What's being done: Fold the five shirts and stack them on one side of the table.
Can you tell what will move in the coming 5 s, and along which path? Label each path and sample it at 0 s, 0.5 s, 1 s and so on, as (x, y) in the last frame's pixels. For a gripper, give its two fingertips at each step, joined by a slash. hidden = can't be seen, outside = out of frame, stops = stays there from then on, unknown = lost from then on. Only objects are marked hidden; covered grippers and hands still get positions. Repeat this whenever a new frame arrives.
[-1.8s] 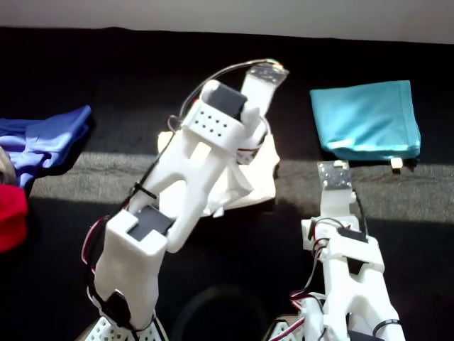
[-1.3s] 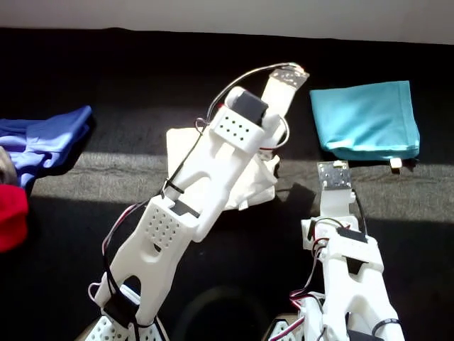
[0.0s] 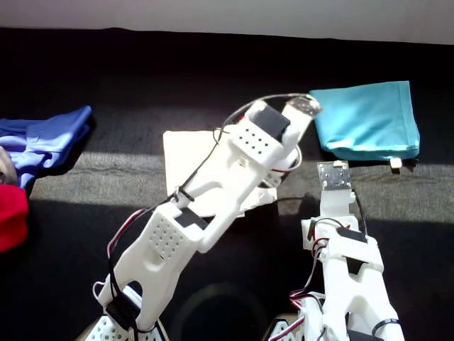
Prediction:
white shirt: (220, 173) (221, 170) (221, 170) (221, 171) (221, 171) (221, 171) (221, 171) (222, 171) (263, 152) (314, 128) (365, 104)
left gripper: (260, 170)/(266, 174) (252, 148)/(258, 151) (246, 135)/(258, 139) (220, 134)/(240, 140) (160, 129)/(182, 132) (82, 158)/(101, 156) (78, 162)/(94, 159) stops
right gripper: (330, 212)/(338, 212) (330, 212)/(338, 212) (330, 212)/(338, 212) (328, 195)/(338, 195) (323, 153)/(338, 153) (260, 145)/(282, 143) (252, 148)/(275, 146) (259, 147)/(268, 146) (300, 126)/(306, 125) (349, 100)/(355, 100) (398, 74)/(404, 75)

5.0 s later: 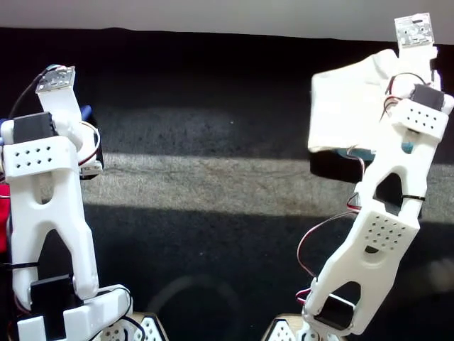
white shirt: (365, 104) (370, 109) (374, 119) stops
red shirt: (11, 217) (11, 217) (11, 217) (11, 217) (12, 216) (12, 213) (13, 209) (14, 204) (41, 192) (78, 215) (125, 224)
left gripper: (78, 159)/(94, 156) (78, 159)/(94, 156) (57, 165)/(74, 161) (26, 175)/(43, 168) outside (1, 219)/(10, 215) (5, 212)/(13, 208) (11, 200)/(17, 197) (62, 142)/(69, 140) (181, 144)/(187, 147) (154, 179)/(161, 184)
right gripper: (398, 74)/(404, 75) (404, 81)/(410, 82) (413, 86)/(435, 90) (410, 82)/(432, 87) (390, 88)/(412, 92) (394, 101)/(417, 104) (384, 128)/(405, 129) (364, 163)/(383, 162) (348, 173)/(365, 172) (373, 179)/(388, 181) (361, 170)/(378, 172)

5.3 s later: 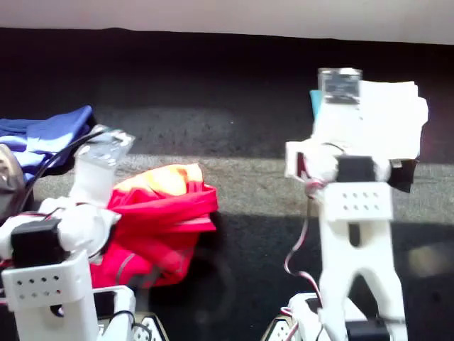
red shirt: (131, 229) (127, 232) (123, 235) (120, 236) (122, 230) (122, 227) stops
left gripper: (100, 215)/(106, 218) (82, 224)/(88, 225) (63, 232)/(69, 233) (47, 237)/(53, 237) (40, 227)/(46, 226) (47, 212)/(53, 211) (57, 195)/(64, 196) (62, 211)/(68, 212) (60, 205)/(66, 205) stops
right gripper: (323, 158)/(342, 158) (269, 166)/(284, 165) (215, 174)/(225, 172) (174, 176)/(181, 173) (189, 156)/(195, 153) (197, 144)/(210, 140) (203, 135)/(224, 129) (162, 167)/(184, 164) (194, 165)/(201, 164) (186, 153)/(206, 153) (175, 169)/(196, 168)

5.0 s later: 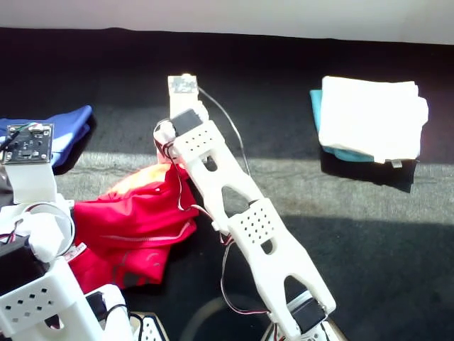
red shirt: (125, 227) (125, 229) (155, 188) (184, 147) (200, 141) (195, 184) (192, 208) (190, 210) stops
left gripper: (60, 205)/(67, 206) (60, 205)/(67, 206) (65, 160)/(72, 161) (69, 115)/(77, 117) (79, 106)/(87, 109) (104, 161)/(110, 165) (118, 203)/(122, 207) (100, 209)/(104, 212) (91, 212)/(95, 215) stops
right gripper: (175, 169)/(196, 168) (182, 177)/(188, 175) (243, 114)/(253, 113) (304, 50)/(317, 51) (327, 25)/(340, 27) (290, 94)/(299, 94) (265, 166)/(273, 165) (269, 160)/(283, 157) (262, 160)/(286, 155) (256, 171)/(279, 165) (257, 179)/(278, 175)

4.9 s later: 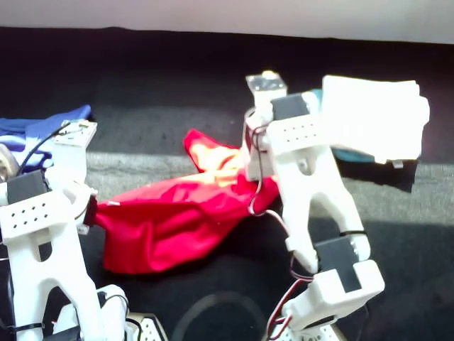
red shirt: (189, 210) (187, 211) (185, 212) (184, 214) (182, 215) (187, 204) (200, 175) (217, 140) (237, 140) (260, 163) (267, 185)
left gripper: (91, 212)/(95, 215) (91, 212)/(95, 215) (91, 212)/(96, 215) (92, 212)/(96, 215) (92, 212)/(96, 215) (94, 191)/(98, 194) (99, 139)/(105, 142) (45, 108)/(54, 123) (29, 117)/(40, 137) (38, 153)/(50, 172) (34, 172)/(48, 192)
right gripper: (258, 178)/(279, 173) (254, 187)/(274, 182) (251, 196)/(269, 191) (249, 203)/(264, 198) (250, 207)/(261, 204) (271, 182)/(279, 179) (321, 112)/(330, 110) (399, 52)/(415, 56) (436, 47)/(451, 55) (446, 79)/(452, 90) (447, 91)/(453, 104)

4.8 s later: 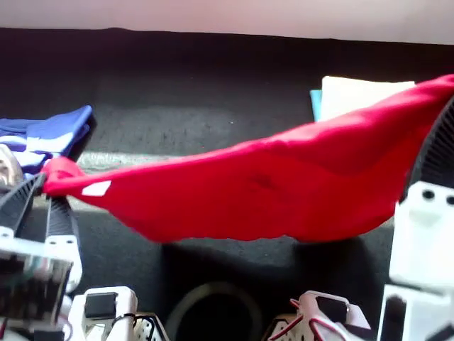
red shirt: (273, 178) (258, 195) (228, 178) (211, 159) (209, 160) (208, 166) (207, 173) (210, 177) (215, 180) (219, 185) (223, 191)
left gripper: (43, 175)/(55, 194) (22, 168)/(38, 188) (44, 125)/(55, 137) (76, 87)/(83, 91) (91, 86)/(97, 91) (101, 99)/(107, 103) (111, 112)/(117, 115) (117, 127)/(122, 131) (122, 144)/(127, 148) (125, 160)/(129, 164) (123, 172)/(128, 176)
right gripper: (453, 97)/(453, 110) (438, 82)/(453, 95) (365, 58)/(382, 65) (302, 46)/(314, 46) (286, 55)/(295, 53) (280, 69)/(288, 67) (273, 84)/(280, 82) (283, 88)/(290, 86) (297, 90)/(304, 87) (308, 94)/(315, 92) (309, 107)/(316, 105)

